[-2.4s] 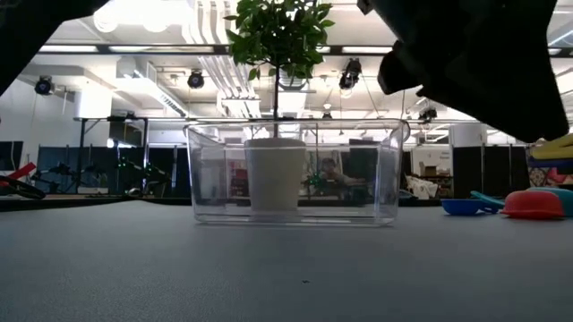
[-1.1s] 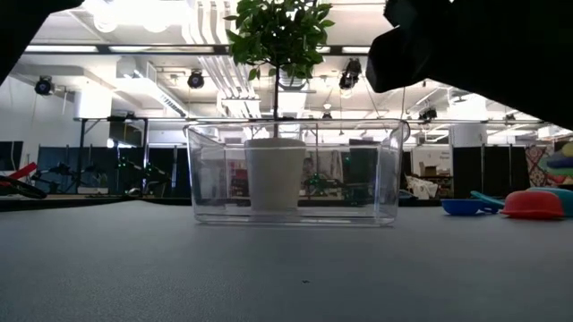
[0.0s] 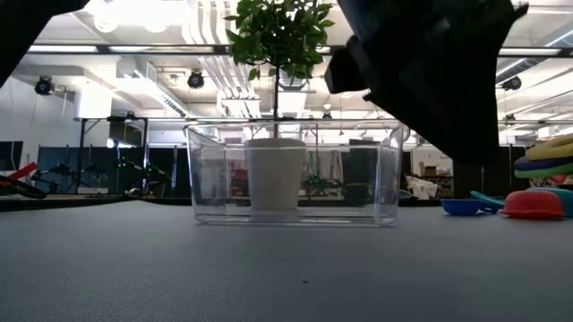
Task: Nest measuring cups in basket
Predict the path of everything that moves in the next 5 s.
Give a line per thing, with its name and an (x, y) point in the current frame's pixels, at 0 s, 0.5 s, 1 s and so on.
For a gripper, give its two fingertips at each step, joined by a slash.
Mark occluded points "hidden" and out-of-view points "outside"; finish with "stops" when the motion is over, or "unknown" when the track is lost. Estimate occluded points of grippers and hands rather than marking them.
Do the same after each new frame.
orange measuring cup: hidden hidden (569, 199) (555, 199) (540, 200) (525, 201) stops
green measuring cup: (550, 171) (550, 171) (568, 159) (553, 159) (539, 158) (525, 157) stops
purple measuring cup: (548, 163) (548, 163) hidden hidden hidden (525, 147) stops
yellow measuring cup: (555, 148) (555, 148) hidden hidden hidden (526, 139) stops
robot's left gripper: (469, 157)/(484, 157) (492, 159)/(512, 158) (552, 140)/outside outside (547, 66)/outside outside (420, 15)/(428, 10) outside (289, 7)/(289, 0) (279, 30)/(278, 23) (275, 28)/(274, 21)
robot's right gripper: outside outside outside outside outside (533, 47)/(533, 47) (505, 113)/(505, 113) (485, 147)/(485, 147) (458, 175)/(473, 172) (460, 202)/(484, 194) (468, 205)/(481, 200)

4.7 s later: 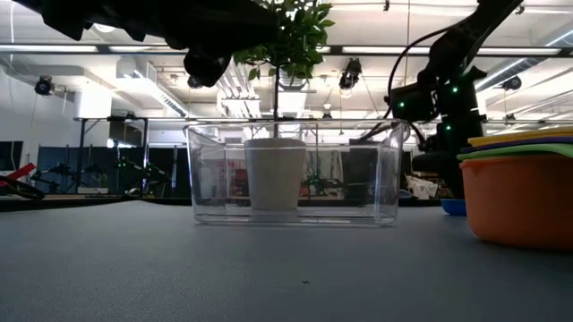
teal measuring cup: hidden hidden hidden (453, 80) (514, 70) (498, 93) (492, 143) stops
robot's right gripper: (464, 205)/(486, 198) (472, 204)/(479, 202) (480, 189)/(480, 189) (387, 55)/(387, 56) outside (406, 17)/(404, 31) (425, 36)/(420, 79) (456, 105)/(454, 108) (512, 171)/(511, 172) (532, 176)/(540, 177) (525, 208)/(544, 205)

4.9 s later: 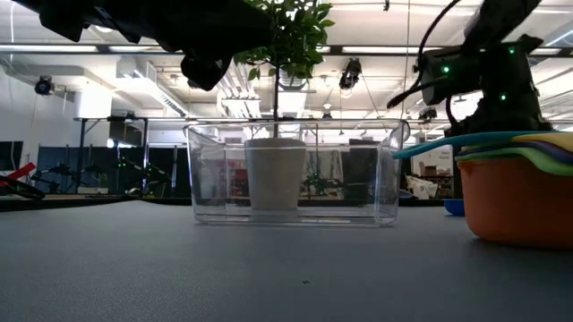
red measuring cup: hidden hidden (464, 109) (419, 33) hidden hidden hidden (421, 196) (117, 264) (118, 266) (124, 266)
robot's left gripper: (272, 35)/(270, 28) (272, 35)/(270, 28) (272, 35)/(270, 28) (284, 2)/outside outside outside outside outside outside (189, 18)/outside (241, 146)/outside
robot's right gripper: (525, 200)/(541, 197) (542, 222)/(555, 218) (497, 179)/(510, 185) outside/(428, 10) outside outside outside outside (427, 4)/(414, 77) (427, 15)/(405, 91) outside/(385, 48)

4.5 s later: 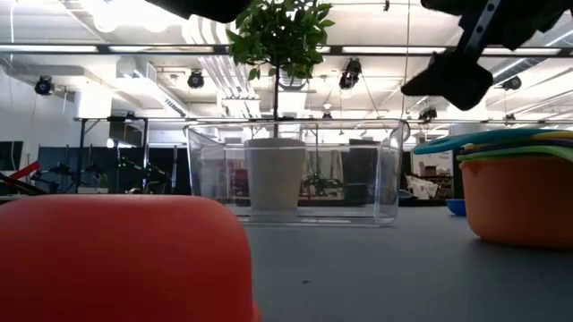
red measuring cup: (118, 266) (124, 266) (130, 266) (214, 264) hidden hidden hidden hidden hidden hidden hidden
robot's left gripper: (189, 18)/outside (241, 146)/outside (259, 279)/outside (295, 265)/(129, 319) (345, 106)/(257, 109) outside outside outside outside outside outside
robot's right gripper: (427, 15)/(405, 91) outside/(385, 48) outside/(381, 40) outside/(378, 40) outside/(380, 36) outside outside outside outside outside outside

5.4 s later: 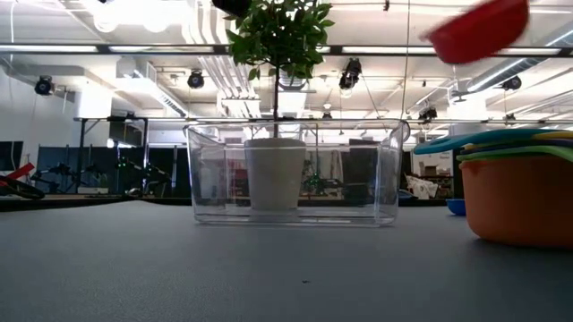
red measuring cup: (480, 30) (513, 76) (546, 123) (553, 118) (555, 116) (554, 122) (537, 133) stops
robot's left gripper: outside outside outside outside outside (324, 5)/outside (357, 31)/outside (376, 22)/outside (364, 44)/(356, 14) (363, 39)/(351, 6) (361, 37)/(346, 2)
robot's right gripper: outside outside outside outside outside outside/(567, 42) outside (508, 99)/(508, 99) (463, 122)/(463, 122) (486, 148)/(468, 145) (497, 188)/(464, 181)

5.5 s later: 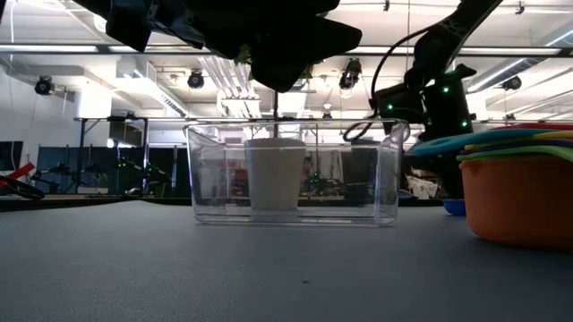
blue measuring cup: (466, 207) (462, 206) (458, 205) (454, 205) (447, 206) (439, 206) (442, 175) (479, 103) (514, 64) (523, 93) (532, 122)
robot's left gripper: (358, 38)/(340, 3) (357, 39)/(339, 5) (357, 40)/(339, 6) (357, 40)/(339, 5) (357, 40)/(339, 5) (357, 40)/(339, 5) (357, 39)/(340, 4) (357, 31)/outside (366, 27)/outside (363, 23)/outside (362, 19)/outside
robot's right gripper: (486, 205)/(458, 200) (486, 213)/(462, 211) (482, 199)/(462, 197) (473, 205)/(450, 202) (471, 209)/(448, 207) (467, 216)/(455, 214) (479, 198)/(473, 197) (522, 112)/(526, 123) outside outside outside

